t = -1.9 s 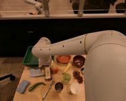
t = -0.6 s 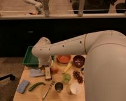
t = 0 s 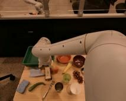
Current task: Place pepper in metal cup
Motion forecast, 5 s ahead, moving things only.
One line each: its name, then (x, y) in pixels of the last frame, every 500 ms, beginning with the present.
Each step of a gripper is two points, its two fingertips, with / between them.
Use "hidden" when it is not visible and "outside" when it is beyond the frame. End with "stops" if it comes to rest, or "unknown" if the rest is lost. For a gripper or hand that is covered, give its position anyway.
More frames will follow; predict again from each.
robot's right gripper: (54, 69)/(39, 68) (54, 69)/(39, 68) (52, 72)/(37, 70) (48, 76)/(34, 71) (47, 77)/(34, 71) (44, 80)/(34, 71) (40, 83)/(33, 72) (37, 85)/(30, 74) (37, 85)/(30, 75) (38, 86)/(32, 75) (40, 88)/(35, 77)

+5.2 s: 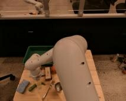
green pepper: (36, 85) (36, 85) (36, 85) (36, 85) (36, 85) (36, 85) (36, 85) (37, 87) (38, 87) (40, 85) (41, 83)
robot's right gripper: (40, 89)/(34, 78) (38, 91)/(34, 80) (38, 92)/(35, 80) (37, 92)/(34, 80) (35, 93)/(32, 81) (35, 93)/(32, 83) (34, 90)/(33, 85) (34, 88)/(34, 87) (35, 88)/(35, 87) (36, 85)/(35, 84) (37, 83)/(37, 82)

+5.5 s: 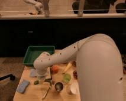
green pepper: (43, 82) (43, 81) (44, 81) (45, 80) (46, 79) (47, 78) (50, 78) (51, 78) (52, 79) (52, 79) (51, 80)
robot's right gripper: (40, 82)/(39, 81) (39, 82)/(39, 81) (41, 80)/(41, 79) (42, 80)/(42, 79) (43, 78)/(43, 78) (44, 77)/(44, 76) (47, 77)/(47, 76) (49, 77)/(49, 76) (50, 77)/(50, 76) (49, 79)/(49, 78) (49, 80)/(49, 79)

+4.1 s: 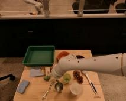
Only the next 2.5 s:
green pepper: (52, 79) (52, 79) (52, 80) (52, 81) (54, 80) (57, 80)
robot's right gripper: (50, 78)/(50, 77) (49, 79)/(49, 78) (49, 80)/(49, 79) (49, 81)/(49, 80) (51, 81)/(51, 80) (54, 80)/(54, 79)

